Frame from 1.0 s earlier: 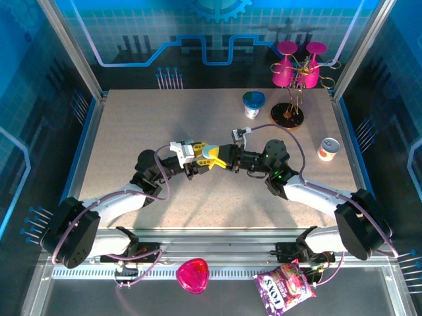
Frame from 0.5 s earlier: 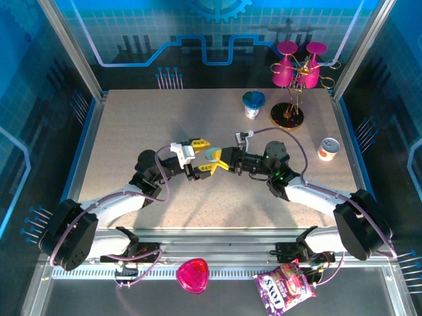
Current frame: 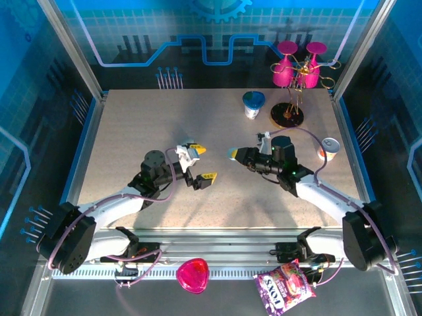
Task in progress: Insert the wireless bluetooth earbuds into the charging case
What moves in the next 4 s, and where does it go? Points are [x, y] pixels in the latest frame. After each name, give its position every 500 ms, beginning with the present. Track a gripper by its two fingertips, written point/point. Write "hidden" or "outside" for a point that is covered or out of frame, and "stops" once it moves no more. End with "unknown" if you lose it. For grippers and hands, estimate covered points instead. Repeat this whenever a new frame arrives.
robot's left gripper: [206, 151]/[216, 173] [209, 161]/[220, 180] [211, 165]/[221, 183] [211, 163]/[222, 182] [203, 150]/[217, 168] [153, 139]/[175, 147] [140, 149]/[161, 150] stops
robot's right gripper: [233, 155]/[236, 157] [232, 153]/[235, 155] [232, 156]/[236, 158] [237, 154]/[245, 159] [256, 146]/[275, 151] [276, 148]/[300, 146] [270, 152]/[291, 148] [273, 148]/[294, 144] [273, 147]/[294, 144]

